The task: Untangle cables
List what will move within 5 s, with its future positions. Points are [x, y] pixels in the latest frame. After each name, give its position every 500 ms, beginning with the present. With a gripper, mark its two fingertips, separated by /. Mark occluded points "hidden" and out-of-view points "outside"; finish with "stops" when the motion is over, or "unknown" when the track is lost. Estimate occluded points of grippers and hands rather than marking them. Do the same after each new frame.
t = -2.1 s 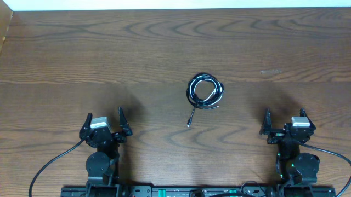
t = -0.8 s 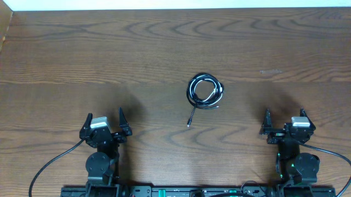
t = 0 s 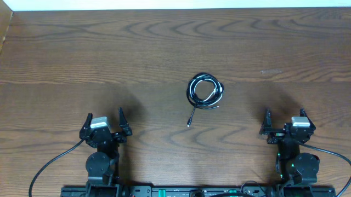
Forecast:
robot's left gripper: [92, 114]/[120, 109] [92, 114]/[120, 109] [97, 116]/[125, 113] [84, 117]/[114, 117] [88, 93]/[109, 94] [85, 90]/[116, 92] [84, 92]/[120, 95] [90, 92]/[125, 97] [103, 95]/[137, 103] [127, 89]/[153, 97] [147, 77]/[168, 86]
robot's right gripper: [266, 109]/[299, 109] [266, 109]/[299, 109] [266, 109]/[298, 109] [266, 109]/[298, 109] [266, 109]/[298, 109] [266, 109]/[298, 109] [263, 111]/[294, 110] [287, 113]/[329, 111] [292, 69]/[313, 66] [275, 67]/[313, 62] [281, 73]/[319, 71]

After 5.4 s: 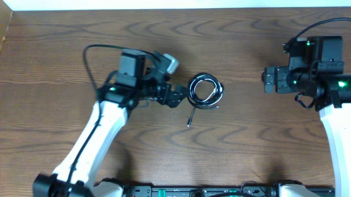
black cable: [204, 92] [204, 92] [204, 92] [207, 94] [209, 97] [209, 100] [201, 100] [200, 88] [213, 76] [222, 79] [227, 85]
white cable: [207, 91] [207, 91] [207, 91] [209, 92] [210, 95] [211, 100] [203, 101] [203, 86] [215, 74] [223, 77] [228, 83]
robot's left gripper: [171, 78]/[190, 92] [187, 81]/[204, 97] [186, 86]/[201, 100] [192, 89]/[199, 96] [191, 89]/[199, 96] [196, 92]/[198, 93] [192, 88]/[192, 88] [195, 73]/[196, 74] [215, 64]/[216, 65] [224, 68]/[224, 69] [229, 73]/[230, 74]
robot's right gripper: [262, 77]/[294, 74] [255, 97]/[283, 94] [254, 98]/[282, 96] [254, 99]/[281, 96] [254, 101]/[281, 98] [254, 102]/[281, 100] [254, 102]/[281, 99] [250, 98]/[277, 95] [240, 103]/[262, 100] [231, 98]/[245, 96] [234, 86]/[246, 89]

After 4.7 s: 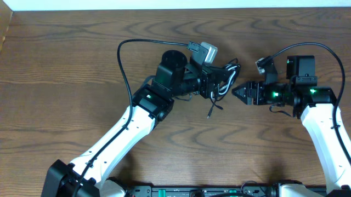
black cable: [225, 83] [226, 85] [226, 85] [223, 89] [208, 92] [183, 88] [180, 88] [185, 88] [184, 92] [178, 95] [172, 98]
white cable: [225, 81] [227, 83] [226, 84] [226, 90] [215, 96] [189, 93] [183, 93] [187, 93] [186, 96] [181, 98] [177, 99]
robot's left gripper: [228, 72]/[229, 73] [229, 73]/[230, 74] [229, 73]/[230, 74] [223, 76]/[224, 77] [191, 70]/[192, 71] [156, 64]/[157, 64] [177, 67]/[178, 67] [180, 63]/[181, 63] [179, 67]/[180, 68] stops
robot's right gripper: [233, 90]/[245, 90] [226, 86]/[238, 89] [223, 90]/[225, 91] [232, 96]/[232, 96] [264, 99]/[264, 99] [293, 104]/[293, 104] [249, 95]/[265, 96] [227, 95]/[241, 88] [210, 94]/[222, 86] [200, 89]/[211, 79] [185, 88]/[194, 76]

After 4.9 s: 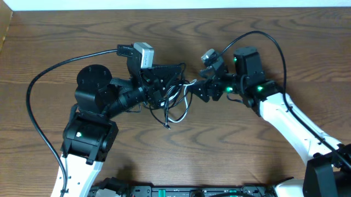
black cable: [171, 97] [175, 98] [178, 99] [180, 101] [176, 103] [173, 105] [173, 105] [175, 102] [176, 90] [160, 88] [140, 88]
white cable: [177, 99] [178, 100] [180, 100] [182, 103] [178, 105] [176, 108] [176, 108] [184, 104] [212, 91] [227, 94] [218, 102]
robot's left gripper: [179, 68]/[180, 68] [179, 68]/[180, 68] [179, 72]/[180, 73] [179, 74]/[180, 74] [180, 73]/[181, 73] [180, 72]/[181, 73] [180, 72]/[181, 73] [177, 69]/[178, 69] [154, 59]/[155, 59] [126, 55]/[127, 55] [93, 54]/[94, 54]
robot's right gripper: [187, 88]/[197, 75] [189, 83]/[189, 83] [195, 84]/[208, 78] [199, 76]/[212, 79] [193, 80]/[203, 88] [187, 86]/[191, 91] [184, 92]/[184, 92] [204, 89]/[204, 89] [258, 87]/[258, 87] [297, 97]/[297, 97] [312, 103]/[312, 103]

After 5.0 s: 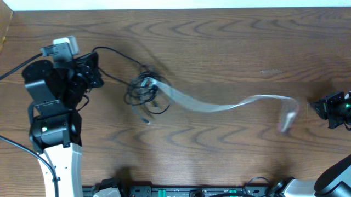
black cable: [140, 88] [82, 90] [171, 88] [179, 94] [185, 95] [184, 94] [180, 92] [184, 96] [207, 91] [194, 92] [167, 92]
white cable: [218, 102] [106, 97] [194, 92] [196, 93] [194, 95] [192, 94] [190, 96] [195, 98] [219, 92] [221, 100] [197, 107]
robot's left gripper: [93, 54]/[94, 54] [94, 57]/[95, 57] [156, 57]/[156, 57] [184, 63]/[185, 64] [189, 62]/[190, 63] [188, 60]/[189, 61] [187, 60]/[188, 61] [183, 62]/[184, 62] [181, 68]/[182, 68] [168, 71]/[169, 71] [119, 67]/[120, 67]
robot's right gripper: [312, 103]/[312, 103] [306, 98]/[306, 100] [264, 91]/[270, 96] [212, 95]/[217, 95] [184, 99]/[190, 99] [178, 98]/[185, 97] [179, 97]/[183, 97] [182, 98]/[182, 98] [224, 83]/[224, 83] [277, 74]/[277, 74] [311, 81]/[311, 81]

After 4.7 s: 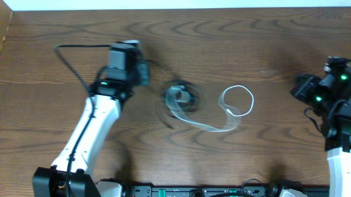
black cable: [177, 96] [161, 90] [187, 90] [209, 99] [209, 104] [209, 104] [205, 99] [211, 87] [218, 81] [220, 84] [220, 86]
white cable: [214, 108] [186, 106] [195, 108] [213, 113] [217, 114] [217, 114] [216, 112] [216, 108] [218, 104] [220, 104] [221, 105]
robot's left gripper: [140, 67]/[141, 67] [131, 67]/[132, 67] [195, 68]/[196, 68] [201, 65]/[209, 69] [187, 76]/[198, 80] [183, 80]/[194, 83] [181, 85]/[192, 88] [180, 87]/[191, 90] [187, 87]/[198, 90] [193, 83]/[204, 87] [199, 75]/[209, 80]
robot's right gripper: [296, 76]/[296, 76] [307, 81]/[307, 81] [293, 87]/[293, 87] [255, 86]/[257, 86] [222, 99]/[232, 101] [220, 108]/[230, 111] [220, 102]/[220, 102] [211, 81]/[211, 81] [227, 68]/[227, 68] [226, 74]/[226, 74] [226, 76]/[226, 76]

